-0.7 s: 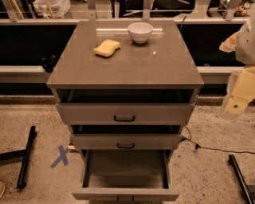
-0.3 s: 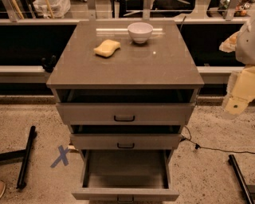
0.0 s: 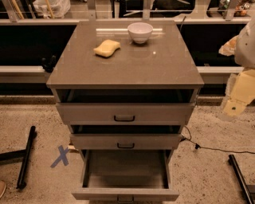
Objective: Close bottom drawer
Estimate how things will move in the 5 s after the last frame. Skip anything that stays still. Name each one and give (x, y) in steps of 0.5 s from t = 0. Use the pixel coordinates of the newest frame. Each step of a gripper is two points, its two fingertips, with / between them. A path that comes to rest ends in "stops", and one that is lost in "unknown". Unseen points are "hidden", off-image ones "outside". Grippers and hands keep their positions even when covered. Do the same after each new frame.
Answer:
robot gripper with yellow fingers: (226, 119)/(222, 108) (200, 144)/(197, 133) (183, 158)/(182, 148) (171, 167)/(173, 157) (167, 180)/(169, 170) (166, 196)/(167, 187) (164, 202)/(165, 198) (162, 202)/(163, 202) (161, 202)/(162, 202) (159, 202)/(161, 202) (157, 202)/(159, 202)

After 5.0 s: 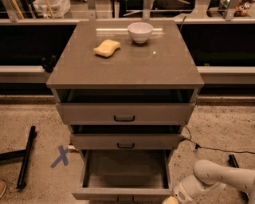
grey drawer with black handle: (126, 175) (126, 175) (126, 175) (126, 175) (126, 175) (126, 174) (126, 168) (125, 167) (125, 164) (126, 160) (125, 158)
robot gripper with yellow fingers: (157, 202)/(159, 202) (152, 202)/(154, 202) (149, 202)/(151, 202) (147, 202)/(149, 202) (146, 202)/(147, 199) (145, 200)/(145, 195) (145, 197)/(145, 192) (144, 192)/(144, 187) (143, 187)/(143, 182) (142, 180)/(142, 176) (141, 174)/(141, 169)

